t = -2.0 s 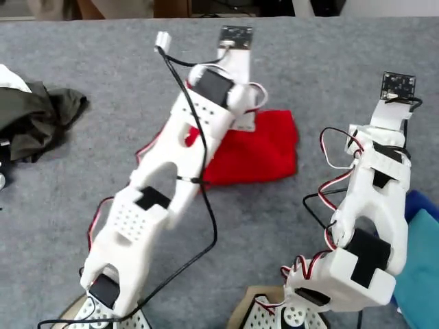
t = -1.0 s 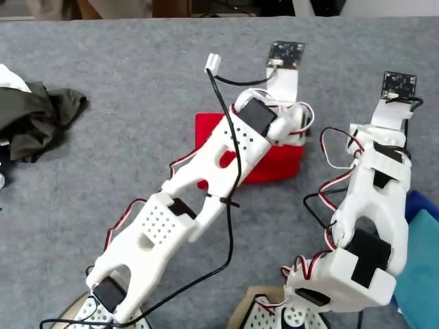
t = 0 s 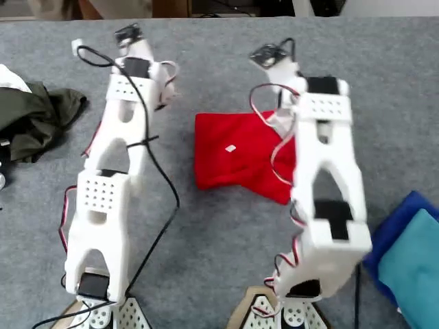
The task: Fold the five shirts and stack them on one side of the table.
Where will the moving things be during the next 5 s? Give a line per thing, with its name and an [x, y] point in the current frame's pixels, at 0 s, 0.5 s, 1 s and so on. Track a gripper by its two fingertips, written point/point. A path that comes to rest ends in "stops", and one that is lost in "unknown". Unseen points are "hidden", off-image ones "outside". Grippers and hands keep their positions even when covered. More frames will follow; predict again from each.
left gripper: [155, 114]/[161, 110] [150, 121]/[156, 118] stops
right gripper: [292, 142]/[298, 138] [269, 147]/[275, 143] [268, 155]/[273, 151] [285, 166]/[291, 161] [286, 157]/[292, 152] [286, 162]/[292, 157] [286, 166]/[292, 161] [288, 172]/[293, 167] [291, 178]/[296, 173] [290, 175]/[296, 170] [289, 170]/[295, 166]

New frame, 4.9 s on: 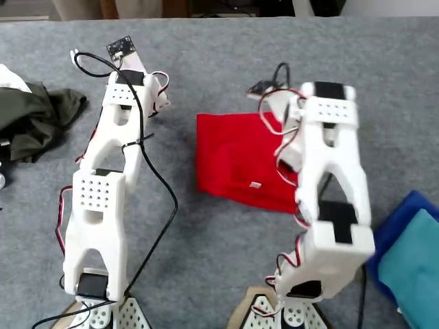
red shirt: [255, 159] [255, 157] [254, 155] [254, 154] [252, 149] [254, 148] [257, 149] stops
left gripper: [148, 119]/[154, 116] [149, 119]/[155, 115] [150, 118]/[156, 115] [150, 118]/[156, 114] [150, 118]/[156, 114] [195, 125]/[202, 124] [206, 132]/[213, 131] [198, 125]/[206, 123] [193, 125]/[219, 114] [207, 135]/[214, 134] [208, 131]/[215, 129]
right gripper: [289, 173]/[295, 168] [287, 161]/[293, 157] [285, 150]/[291, 146] [283, 138]/[289, 134] [278, 131]/[284, 127] [295, 135]/[301, 131] [298, 178]/[304, 174] [300, 169]/[311, 161] [276, 152]/[309, 136] [276, 154]/[303, 137] [281, 151]/[291, 144]

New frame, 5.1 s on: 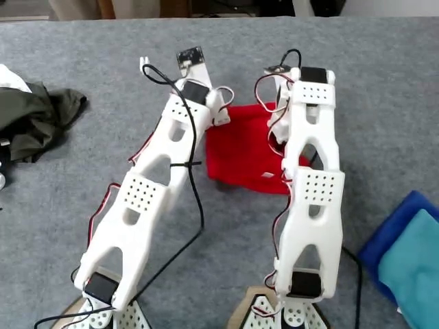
red shirt: [258, 148] [290, 155] [351, 185] [413, 239] [419, 258] [418, 265] stops
left gripper: [209, 130]/[215, 128] [242, 130]/[248, 128] [303, 164]/[309, 163] [368, 221]/[377, 223] [375, 232]/[400, 239] [355, 211]/[374, 216] [251, 146]/[264, 148] [139, 94]/[151, 93] outside outside outside
right gripper: [283, 151]/[289, 146] [321, 161]/[327, 157] [387, 201]/[391, 199] [438, 274]/[438, 276] outside outside outside [355, 199]/[384, 188] [299, 185]/[328, 167] [286, 188]/[315, 169] [278, 193]/[306, 173]

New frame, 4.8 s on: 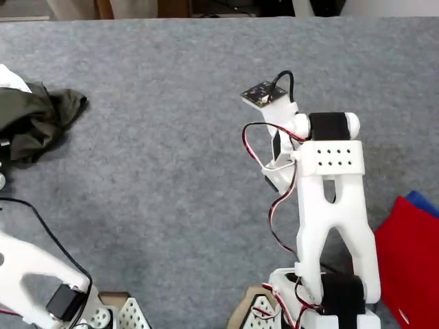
white printed shirt: [3, 86] [3, 86] [2, 89] hidden [120, 65] [155, 124] [173, 154] [173, 154] [173, 152] [209, 130] [274, 122]
left gripper: outside outside outside outside [118, 63]/[128, 58] [148, 109]/[166, 101] [85, 145]/[125, 124] [12, 203]/[28, 170] [0, 232]/[10, 199] [0, 230]/[33, 197] [69, 188]/[115, 176]
right gripper: [278, 193]/[306, 173] [278, 193]/[306, 173] [278, 193]/[306, 173] [278, 193]/[306, 173] [298, 192]/[326, 173] [326, 192]/[353, 175] [279, 171]/[306, 151] [202, 158]/[227, 137] [192, 149]/[202, 141] [238, 132]/[244, 127] [306, 130]/[312, 127]

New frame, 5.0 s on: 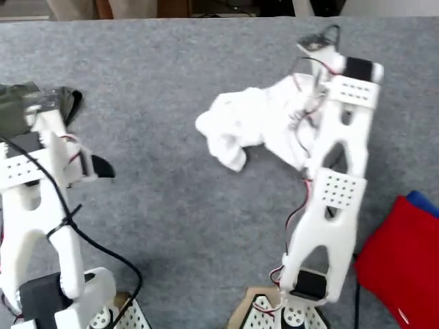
white printed shirt: [274, 122] [283, 127] [286, 129] [286, 129] [287, 125] [290, 124] [283, 156] [283, 156] [283, 156] [283, 156] [285, 152]
left gripper: [69, 188]/[115, 176] [67, 190]/[112, 174] [56, 207]/[99, 188] [34, 226]/[74, 202] [23, 235]/[61, 209] [29, 231]/[68, 205] [40, 222]/[80, 199] [42, 223]/[83, 202] [43, 225]/[85, 205] stops
right gripper: [306, 130]/[312, 127] [326, 130]/[343, 122] [262, 164]/[286, 145] [238, 166]/[261, 145] [259, 140]/[265, 134] [293, 139]/[304, 130] [318, 216]/[345, 192] [293, 215]/[319, 192] [269, 214]/[294, 192] [260, 214]/[272, 204] [257, 171]/[264, 166]

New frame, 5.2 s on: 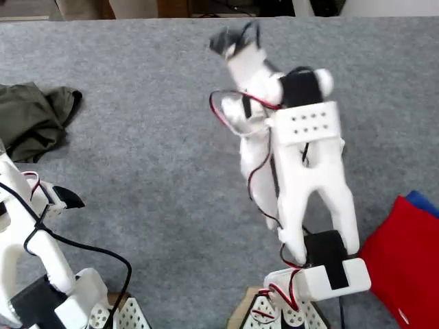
white printed shirt: [285, 144] [297, 135] [309, 127] [321, 118] [321, 118] [321, 118] [320, 120] [287, 120] [259, 121] [248, 124] [237, 127]
left gripper: [43, 225]/[85, 205] [102, 205]/[143, 190] [161, 185]/[201, 174] [219, 164]/[259, 159] [257, 144]/[287, 145] [266, 141]/[277, 141] [269, 133]/[275, 134] [230, 115]/[236, 116] [194, 101]/[200, 103] [174, 104]/[180, 105] [154, 106]/[160, 107]
right gripper: [264, 136]/[271, 131] [301, 132]/[309, 129] [339, 128]/[347, 128] [376, 125]/[385, 126] [381, 137]/[401, 132] [382, 136]/[402, 130] [372, 141]/[396, 128] [342, 165]/[365, 149] [311, 186]/[333, 167] [281, 189]/[295, 170] [251, 193]/[257, 173]

